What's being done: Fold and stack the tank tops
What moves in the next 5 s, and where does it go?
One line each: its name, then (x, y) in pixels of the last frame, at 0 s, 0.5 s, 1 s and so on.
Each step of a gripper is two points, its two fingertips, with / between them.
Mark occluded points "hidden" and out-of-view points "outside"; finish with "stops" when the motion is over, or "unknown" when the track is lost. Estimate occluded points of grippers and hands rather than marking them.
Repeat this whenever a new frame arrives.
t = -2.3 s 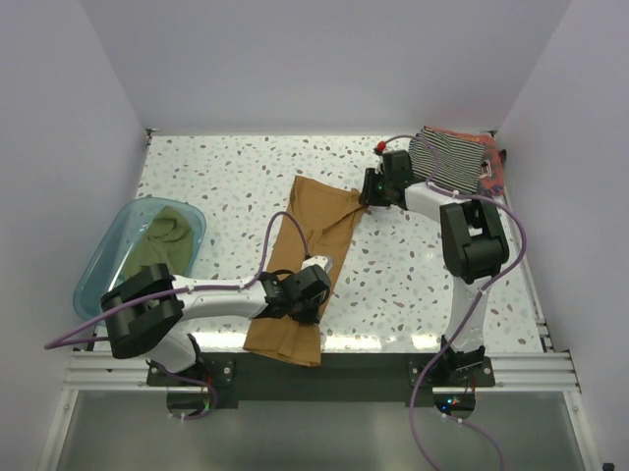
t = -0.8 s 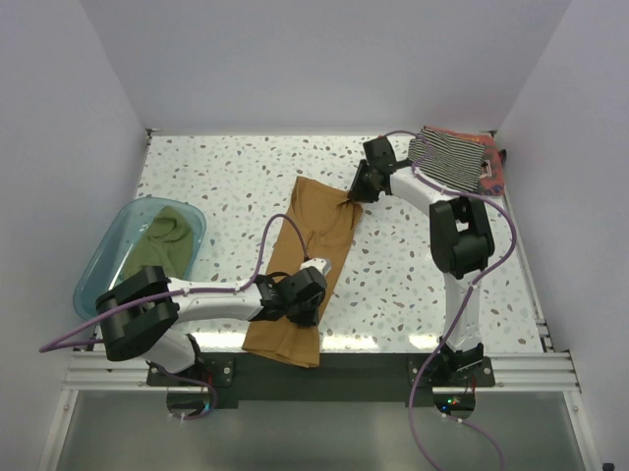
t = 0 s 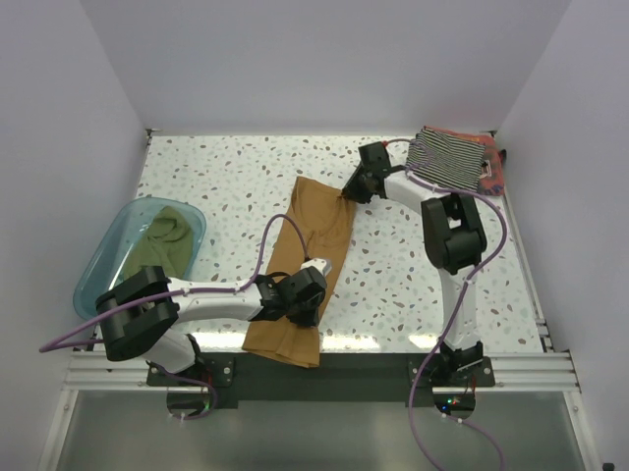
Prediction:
brown tank top: (305, 268) (305, 268) (305, 268) (306, 265) (312, 251) (320, 233) (322, 229) stops
robot's left gripper: (317, 321)/(317, 321) (317, 322)/(317, 322) (317, 322)/(317, 322) (322, 321)/(322, 321) (349, 300)/(349, 300) (300, 227)/(302, 226) (282, 252)/(284, 251) (278, 267)/(280, 266) (291, 270)/(294, 269) (331, 279)/(334, 279) (341, 293)/(341, 293)
robot's right gripper: (344, 193)/(349, 197) (341, 192)/(346, 197) (342, 187)/(346, 192) (338, 189)/(342, 192) (343, 175)/(347, 177) (344, 156)/(354, 159) (341, 156)/(358, 161) (337, 154)/(352, 161) (362, 153)/(372, 157) (366, 170)/(375, 172) (370, 174)/(371, 175)

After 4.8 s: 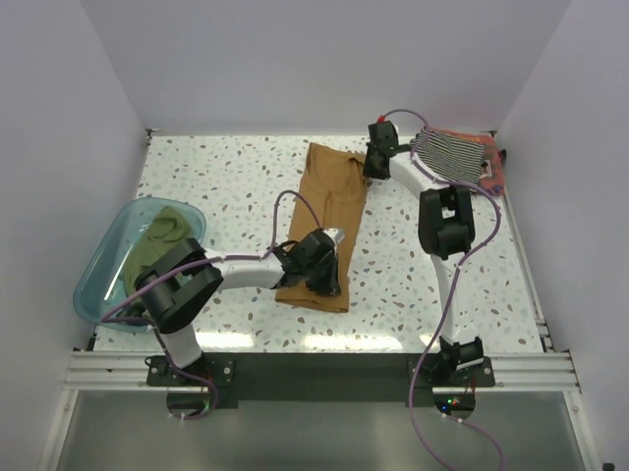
robot's left gripper: (338, 291)/(339, 292) (344, 296)/(344, 296) (345, 298)/(345, 298) (345, 299)/(345, 299) (344, 300)/(344, 300) (344, 300)/(344, 300) (344, 301)/(344, 301) (344, 297)/(345, 297) (306, 254)/(316, 253) (278, 294)/(293, 293) (277, 303)/(293, 303)
robot's right gripper: (368, 175)/(372, 175) (369, 165)/(369, 165) (356, 174)/(360, 174) (357, 176)/(368, 176) (351, 158)/(355, 159) (349, 163)/(352, 165) (347, 160)/(352, 162) (348, 153)/(357, 157) (352, 147)/(364, 153) (359, 271)/(373, 274) (352, 305)/(369, 309)

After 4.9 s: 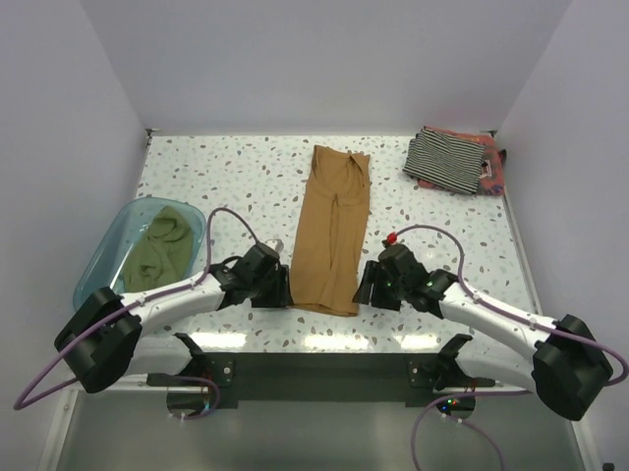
brown tank top: (331, 234) (331, 234) (331, 234) (329, 239) (324, 257) (323, 242) (323, 228) stops
robot's left gripper: (276, 304)/(292, 303) (281, 300)/(295, 300) (284, 298)/(291, 298) (287, 301)/(287, 301) (285, 335)/(285, 335) (288, 289)/(288, 289) (293, 237)/(293, 237) (279, 217)/(296, 211) (286, 234)/(296, 232) (286, 273)/(296, 271) (283, 271)/(298, 267)
robot's right gripper: (354, 300)/(371, 304) (349, 311)/(367, 314) (341, 313)/(356, 315) (353, 315)/(353, 315) (361, 338)/(361, 338) (357, 296)/(357, 296) (352, 238)/(352, 238) (339, 211)/(356, 213) (340, 238)/(350, 238) (349, 272)/(359, 272) (344, 263)/(361, 265)

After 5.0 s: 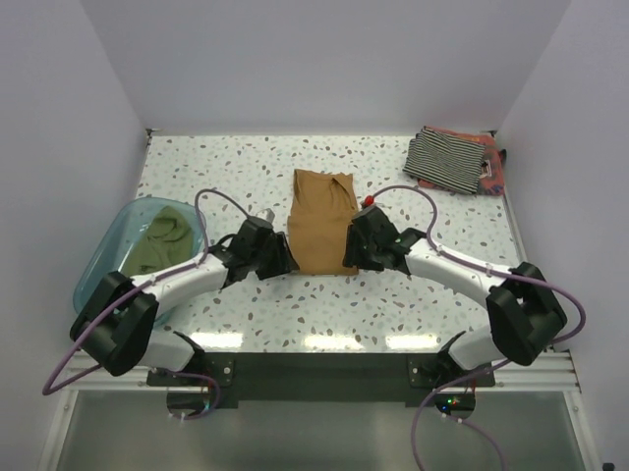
brown tank top: (322, 224) (322, 224) (322, 224) (322, 227) (321, 240) (322, 271) (325, 254) (325, 239) (324, 235) (330, 244) (329, 239)
robot's left gripper: (283, 272)/(298, 268) (285, 275)/(298, 270) (286, 273)/(297, 268) (291, 268)/(292, 267) (287, 289)/(287, 289) (285, 309)/(285, 309) (289, 237)/(289, 237) (285, 200)/(296, 193) (294, 227)/(295, 226) (303, 255)/(303, 255) (319, 268)/(320, 267)
robot's right gripper: (344, 262)/(361, 264) (344, 262)/(360, 265) (347, 270)/(361, 273) (350, 270)/(355, 271) (351, 290)/(351, 290) (353, 314)/(353, 314) (358, 250)/(358, 250) (357, 201)/(377, 208) (344, 244)/(353, 246) (356, 255)/(364, 256) (351, 198)/(369, 200)

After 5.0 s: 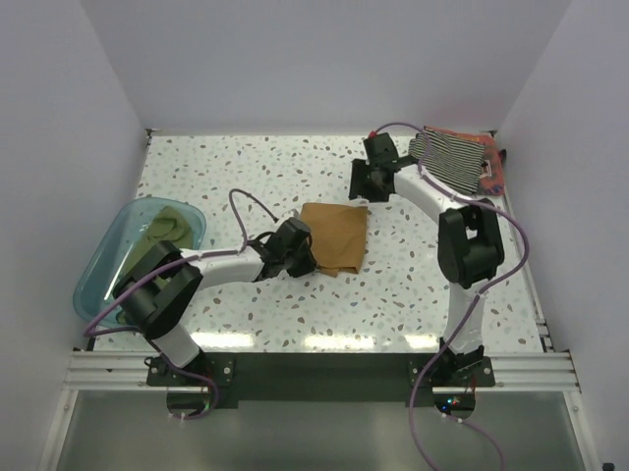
brown tank top: (329, 238) (329, 238) (329, 238) (329, 238) (329, 238) (329, 238) (328, 238) (348, 225) (368, 209) (385, 192) (396, 176)
robot's left gripper: (318, 268)/(319, 267) (316, 268)/(316, 267) (294, 238)/(295, 237) (293, 238)/(294, 238) (294, 235)/(295, 235) (296, 234)/(297, 234) (299, 235)/(300, 234) (290, 226)/(296, 224) (289, 220)/(295, 217) (292, 221)/(299, 220) (293, 221)/(300, 220)
robot's right gripper: (352, 198)/(370, 200) (357, 219)/(381, 222) (349, 236)/(375, 243) (349, 232)/(374, 240) (348, 221)/(371, 229) (342, 223)/(362, 228) (351, 230)/(352, 230) (369, 217)/(369, 217) (392, 190)/(392, 190) (406, 170)/(407, 169) (412, 147)/(413, 147)

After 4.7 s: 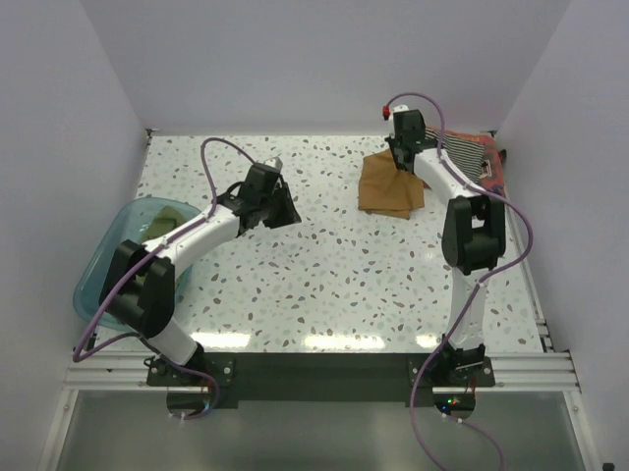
brown tank top: (390, 184) (401, 169) (419, 159) (425, 160) (430, 160) (435, 161) stops
olive green tank top: (156, 261) (156, 261) (156, 261) (156, 261) (156, 261) (156, 261) (157, 262) (158, 263) (155, 240) (203, 176) (279, 163)
robot's left gripper: (293, 221)/(299, 220) (293, 223)/(299, 221) (294, 225)/(300, 224) (295, 227)/(301, 225) (297, 227)/(303, 225) (295, 226)/(303, 224) (199, 216)/(219, 200) (160, 277)/(178, 256) (154, 259)/(154, 259) (141, 128)/(142, 127) (241, 171)/(259, 166)
robot's right gripper: (408, 160)/(408, 160) (418, 141)/(418, 141) (440, 132)/(440, 132) (468, 148)/(469, 148) (454, 163)/(478, 169) (444, 163)/(469, 173) (342, 233)/(368, 232) (335, 251)/(360, 249) (334, 251)/(357, 249) (329, 231)/(352, 229) (374, 201)/(407, 206)

